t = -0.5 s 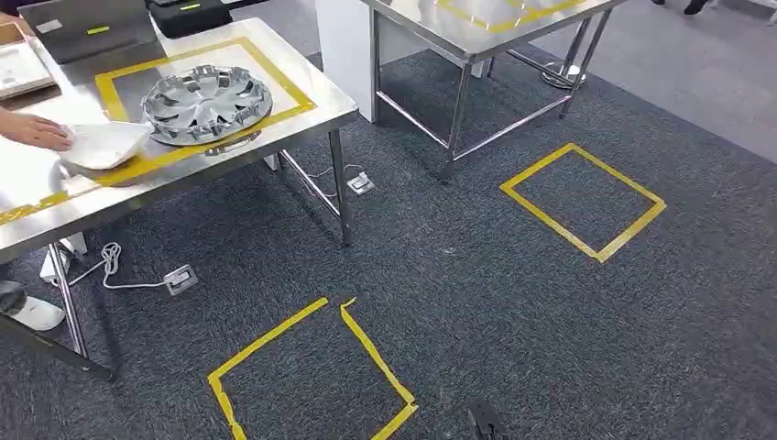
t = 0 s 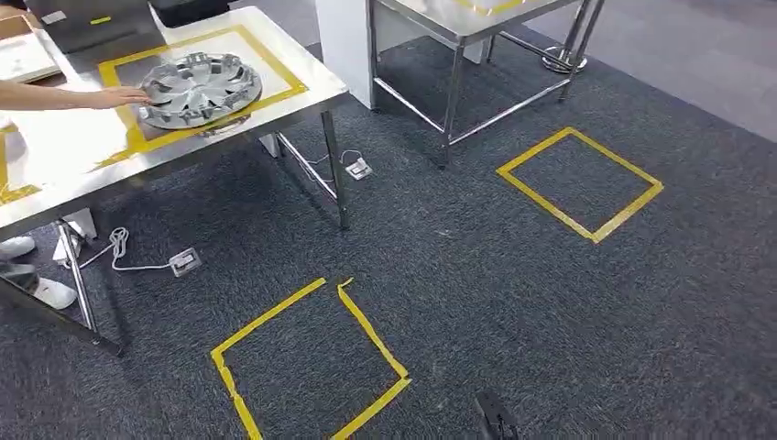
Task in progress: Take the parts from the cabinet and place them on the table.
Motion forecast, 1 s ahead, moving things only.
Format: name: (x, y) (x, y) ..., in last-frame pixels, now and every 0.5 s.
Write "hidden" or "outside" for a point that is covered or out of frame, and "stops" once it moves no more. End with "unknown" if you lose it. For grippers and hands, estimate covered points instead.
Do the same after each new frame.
silver hubcap: (199, 90) (24, 103) hidden

